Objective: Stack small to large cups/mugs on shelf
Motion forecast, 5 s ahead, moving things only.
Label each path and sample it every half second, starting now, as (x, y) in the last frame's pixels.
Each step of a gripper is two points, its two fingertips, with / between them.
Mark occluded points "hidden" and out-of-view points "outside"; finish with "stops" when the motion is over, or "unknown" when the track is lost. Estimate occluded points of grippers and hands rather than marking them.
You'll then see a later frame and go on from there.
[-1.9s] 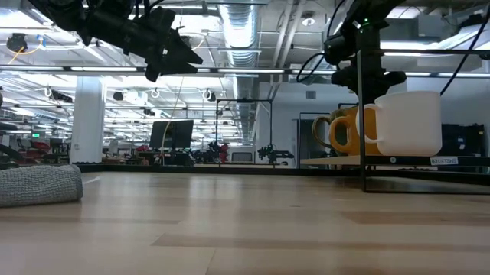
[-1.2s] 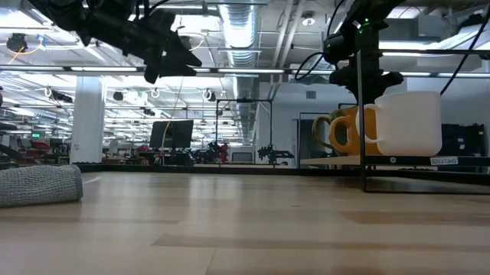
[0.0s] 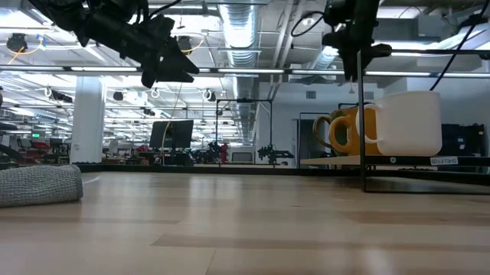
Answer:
robot's left gripper: (194, 80)/(198, 73) (194, 80)/(198, 72) (194, 79)/(198, 72) (199, 68)/(203, 60) (192, 72)/(198, 66) (184, 61)/(191, 54) (156, 59)/(161, 50) (143, 84)/(149, 75) (139, 91)/(144, 83) (129, 82)/(133, 73) (134, 89)/(137, 80)
robot's right gripper: (348, 81)/(354, 83) (348, 64)/(354, 66) (361, 45)/(367, 47) (381, 17)/(386, 20) (400, 30)/(403, 36) (400, 38)/(403, 43) stops

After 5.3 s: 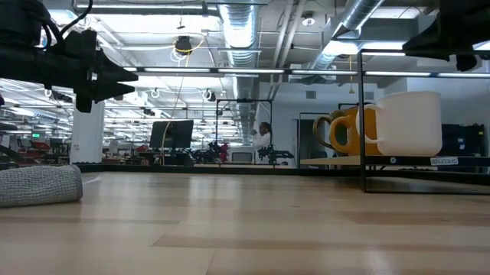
robot's right gripper: (402, 48)/(405, 54) (404, 47)/(407, 52) (393, 64)/(397, 69) (387, 75)/(391, 79) (386, 82)/(390, 86) (384, 89)/(388, 93) (385, 95)/(390, 99) stops

